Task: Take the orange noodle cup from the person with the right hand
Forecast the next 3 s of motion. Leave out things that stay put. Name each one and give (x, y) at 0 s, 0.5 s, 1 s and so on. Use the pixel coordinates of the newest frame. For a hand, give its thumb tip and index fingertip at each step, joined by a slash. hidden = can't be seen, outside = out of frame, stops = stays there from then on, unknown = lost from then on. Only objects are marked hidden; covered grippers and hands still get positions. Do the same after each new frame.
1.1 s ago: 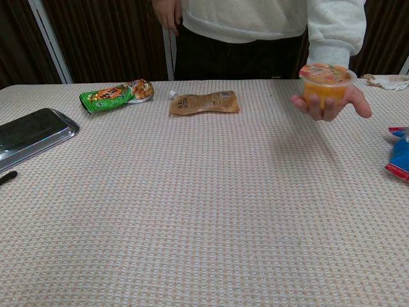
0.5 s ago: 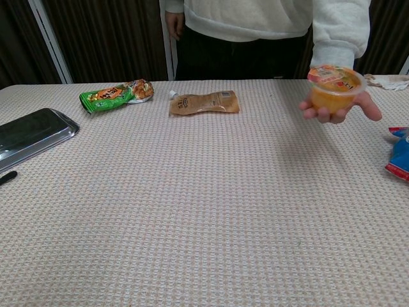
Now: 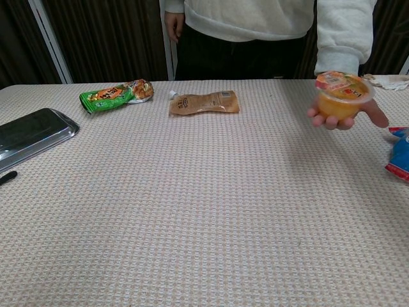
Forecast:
orange plastic cup: (343, 95) (341, 97) (335, 98) (331, 88) hidden hidden (405, 174)
robot hand: outside (332, 96)/(309, 36) (337, 116)/(316, 63) (331, 108)/(318, 63) outside outside outside
human hand on the right: (385, 125)/(344, 127) (383, 129)/(341, 130) (380, 130)/(336, 131) (382, 133)/(336, 134) (382, 132)/(333, 138) (377, 129)/(328, 143) (377, 128)/(329, 145)

